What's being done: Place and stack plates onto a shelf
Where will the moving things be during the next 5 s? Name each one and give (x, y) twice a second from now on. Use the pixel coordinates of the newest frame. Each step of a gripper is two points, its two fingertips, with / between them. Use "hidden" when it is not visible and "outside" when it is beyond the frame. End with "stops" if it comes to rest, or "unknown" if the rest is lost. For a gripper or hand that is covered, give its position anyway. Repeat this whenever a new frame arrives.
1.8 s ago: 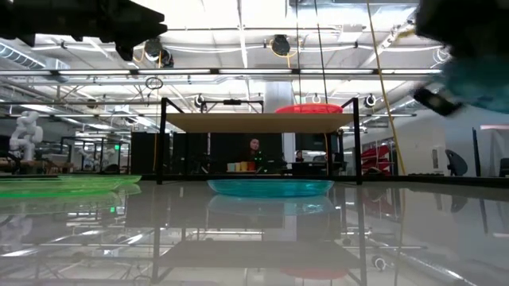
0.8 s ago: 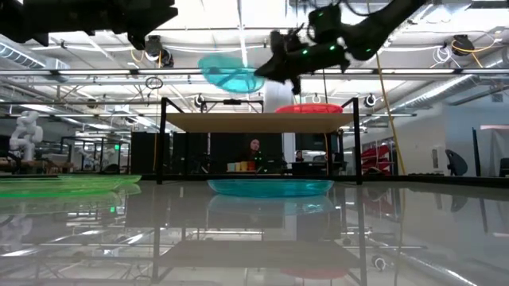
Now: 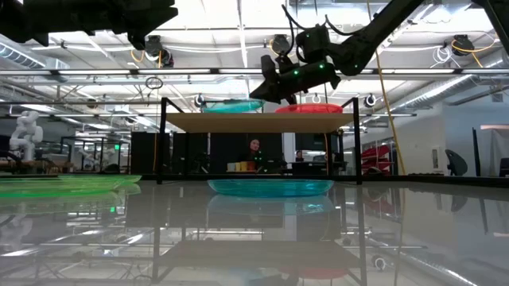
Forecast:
robot's left gripper: (177, 10)/(173, 0) (177, 12)/(173, 2) (177, 11)/(174, 2) (178, 11)/(174, 1) (179, 29)/(177, 19) (184, 56)/(185, 51) (208, 68)/(206, 69) (129, 132)/(130, 137) (108, 167)/(110, 172) (103, 175)/(106, 179) (104, 184)/(107, 189)
robot's right gripper: (250, 96)/(251, 96) (249, 88)/(250, 90) (259, 90)/(258, 90) (253, 109)/(253, 108) (252, 78)/(251, 78) (287, 47)/(285, 48) (327, 26)/(325, 28) (349, 20)/(347, 23) stops

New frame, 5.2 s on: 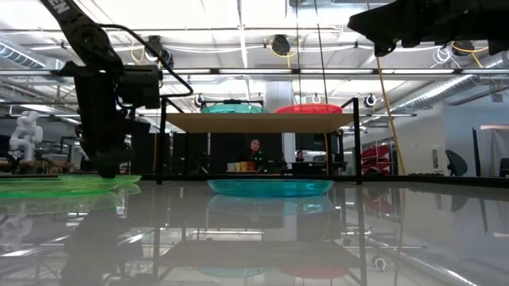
green translucent plate: (97, 182) (91, 175) (155, 91) (212, 70) (234, 102) (235, 109) stops
robot's left gripper: (104, 183)/(107, 188) (104, 165)/(104, 165) (124, 69)/(124, 69) (208, 60)/(208, 60) (231, 89)/(231, 91) (222, 37)/(224, 36) (204, 8)/(207, 2) (203, 11)/(205, 5) (203, 10)/(205, 5) (176, 6)/outside (168, 7)/outside
robot's right gripper: (350, 21)/(347, 24) (350, 21)/(347, 24) (350, 20)/(347, 23) (349, 17)/(347, 20) (350, 20)/(347, 23) (352, 54)/(350, 57) (346, 45)/(343, 47) (344, 145)/(340, 144) (342, 184)/(325, 175) (326, 200)/(316, 186) (320, 196)/(317, 191)

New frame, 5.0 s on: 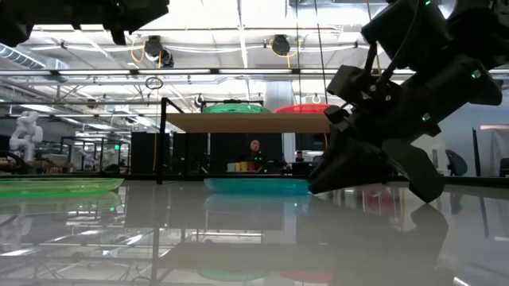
blue translucent plate: (262, 187) (287, 186) (297, 185) (297, 185) (297, 185) (297, 185) (312, 184) (292, 132) (250, 56) (244, 93) (240, 101)
robot's left gripper: (168, 7)/outside outside outside outside outside outside outside outside outside stops
robot's right gripper: (320, 196)/(317, 191) (283, 105)/(283, 105) (294, 95)/(294, 95) (338, 140)/(329, 133) (340, 171)/(328, 159) (336, 198)/(327, 184) (332, 194)/(332, 194) (304, 114)/(304, 114) (249, 46)/(249, 46) (240, 82)/(240, 82) (235, 86)/(236, 85)

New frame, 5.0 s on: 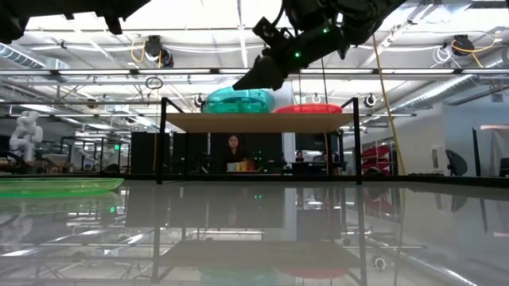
robot's left gripper: outside (174, 18)/(174, 11) (201, 25)/(202, 19) (202, 26)/(203, 21) (202, 28)/(201, 21) (203, 38)/(203, 32) (200, 47)/(199, 41) (120, 141)/(113, 138) (116, 162)/(112, 158) (123, 184)/(117, 182) (122, 184)/(113, 183)
robot's right gripper: (235, 86)/(236, 85) (239, 57)/(240, 56) (255, 90)/(255, 90) (257, 101)/(257, 101) (274, 88)/(274, 88) (313, 113)/(313, 113) (329, 68)/(329, 68) (372, 29)/(372, 29) (373, 30)/(373, 30) (374, 33)/(374, 33) (374, 34)/(374, 34)

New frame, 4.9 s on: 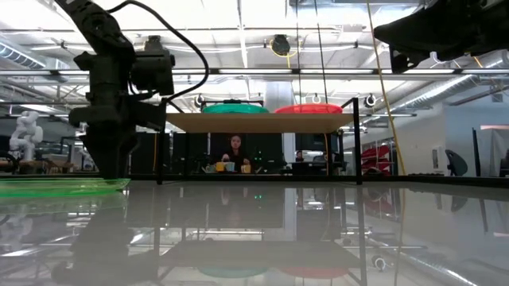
green translucent plate: (60, 188) (60, 188) (84, 168) (107, 148) (152, 113) (235, 71) (239, 101) (235, 107) stops
robot's left gripper: (120, 185)/(111, 183) (135, 175)/(126, 174) (120, 194)/(109, 193) (122, 172)/(121, 172) (170, 99)/(170, 99) (223, 63)/(223, 63) (222, 98)/(222, 97) (221, 86)/(225, 82) outside outside (159, 35)/(159, 35)
robot's right gripper: (374, 35)/(374, 35) (374, 35)/(374, 35) (373, 36)/(373, 36) (366, 41)/(366, 41) (364, 43)/(364, 43) (353, 47)/(353, 47) (346, 54)/(346, 54) (334, 56)/(334, 56) (358, 40)/(358, 40) (376, 33)/(376, 33) (378, 59)/(378, 59)

